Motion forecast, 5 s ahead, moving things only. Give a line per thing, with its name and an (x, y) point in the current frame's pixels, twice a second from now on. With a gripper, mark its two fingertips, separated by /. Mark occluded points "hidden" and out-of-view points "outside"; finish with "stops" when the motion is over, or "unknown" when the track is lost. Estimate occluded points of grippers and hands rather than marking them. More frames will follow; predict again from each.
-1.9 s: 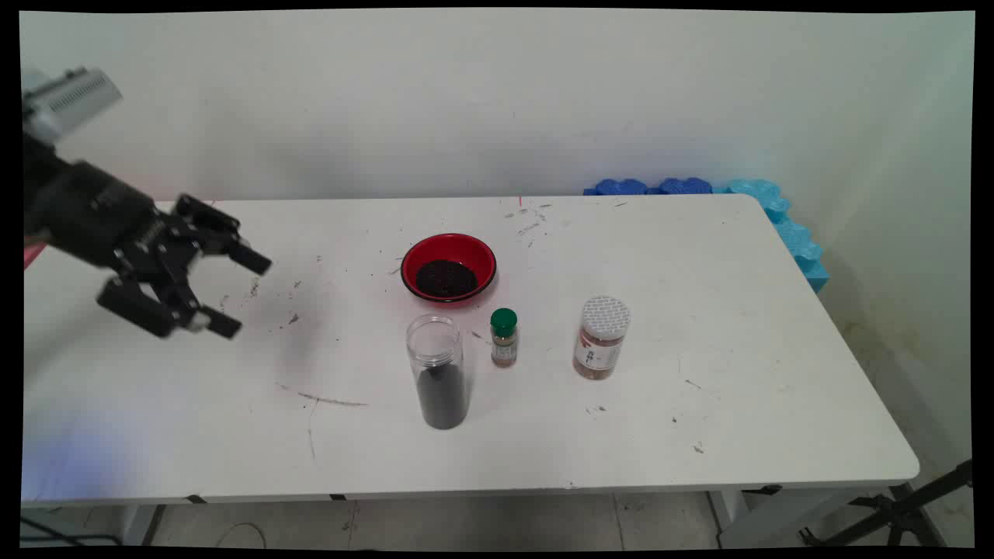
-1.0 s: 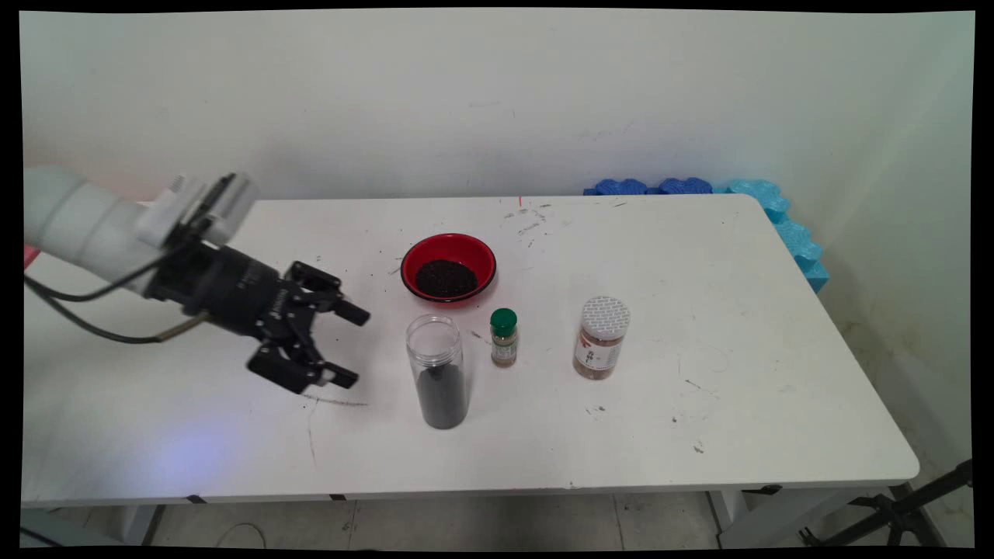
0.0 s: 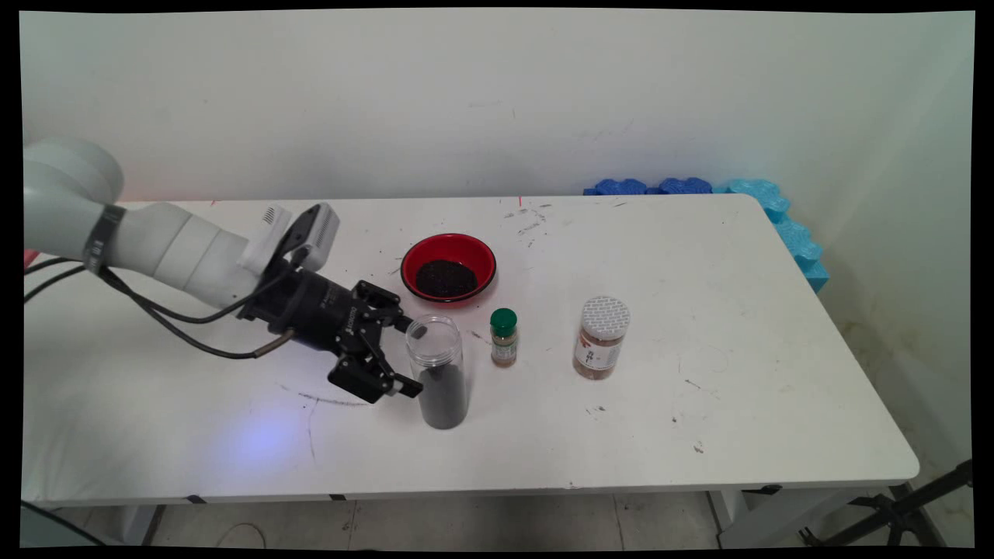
clear jar of black grains: (440, 373) (440, 372) (437, 368) (423, 355) (406, 327) (402, 297) (416, 259) (425, 239) (438, 234) (450, 232) (462, 229)
robot gripper: (419, 391)/(424, 334) (433, 389)/(436, 338) (439, 383)/(443, 339) (424, 372)/(430, 327) (403, 342)/(412, 296) (396, 305)/(406, 266) (417, 252)/(421, 229) (431, 217)/(430, 209) (444, 201)/(425, 217) (456, 192)/(432, 225) (464, 189)/(436, 230)

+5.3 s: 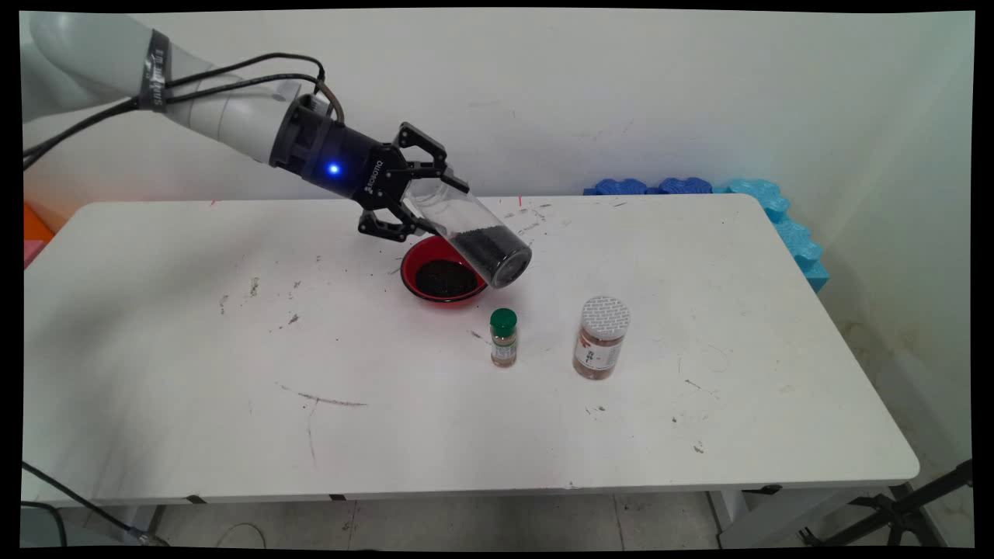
clear jar of black grains: (469, 228) (475, 227) (481, 226) (488, 222) (494, 216) (496, 211) (497, 205) (498, 200) stops
robot gripper: (467, 188)/(438, 231) (470, 190)/(446, 235) (473, 193)/(455, 239) (477, 191)/(463, 239) (481, 188)/(470, 236) (481, 185)/(473, 234) (481, 183)/(475, 231) stops

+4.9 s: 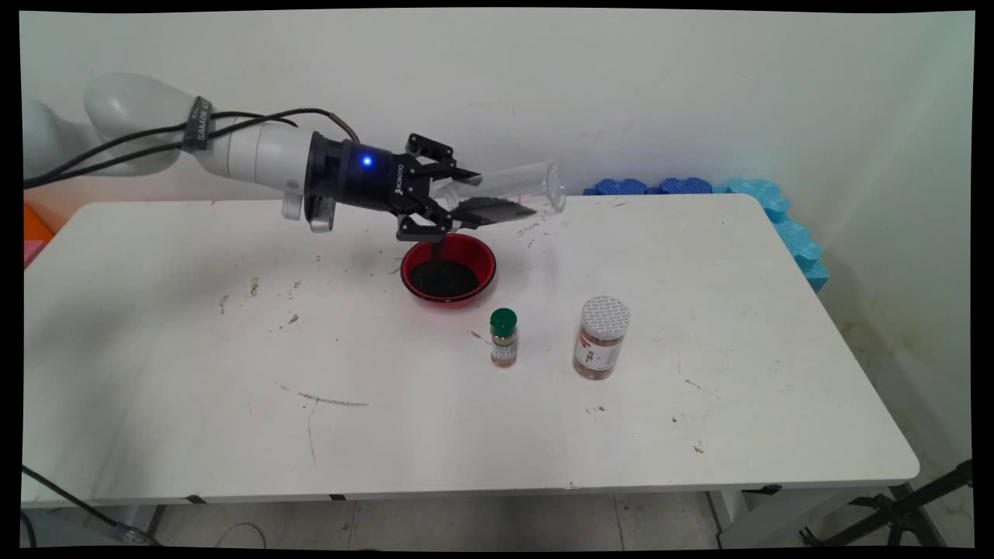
clear jar of black grains: (497, 196) (493, 207) (492, 213) (489, 205) (485, 193) (471, 193) (445, 206) (424, 230) (408, 264) (408, 297) (416, 321)
robot gripper: (480, 179)/(477, 225) (481, 181)/(473, 228) (485, 178)/(470, 226) (487, 168)/(469, 209) (484, 159)/(467, 187) (471, 167)/(459, 176) (445, 195)/(445, 178) (422, 228)/(428, 200) (406, 269)/(414, 234) (407, 310)/(413, 269) (417, 335)/(421, 293)

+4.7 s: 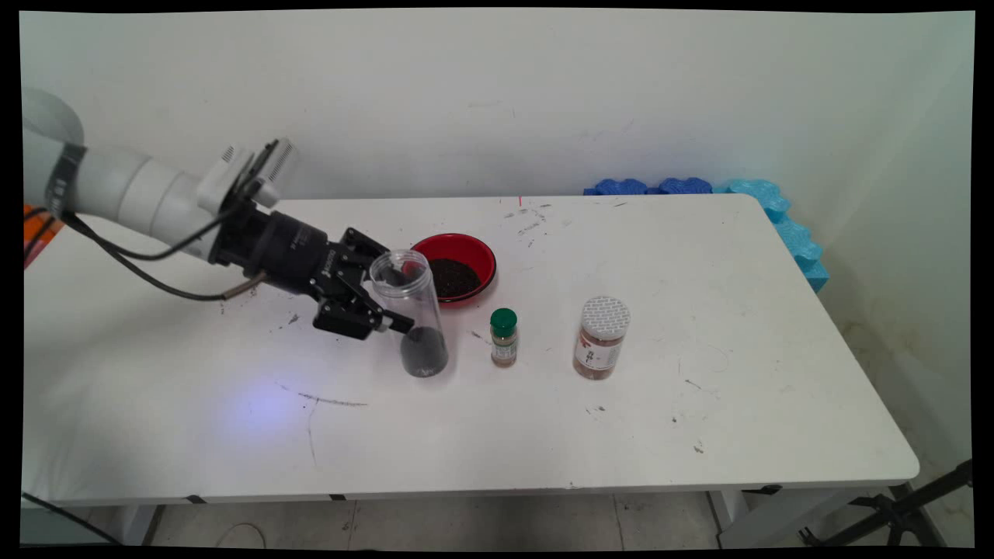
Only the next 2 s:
clear jar of black grains: (412, 314) (420, 328) (427, 338) stops
robot gripper: (412, 328)/(416, 286) (422, 341)/(425, 299) (428, 350)/(431, 308) stops

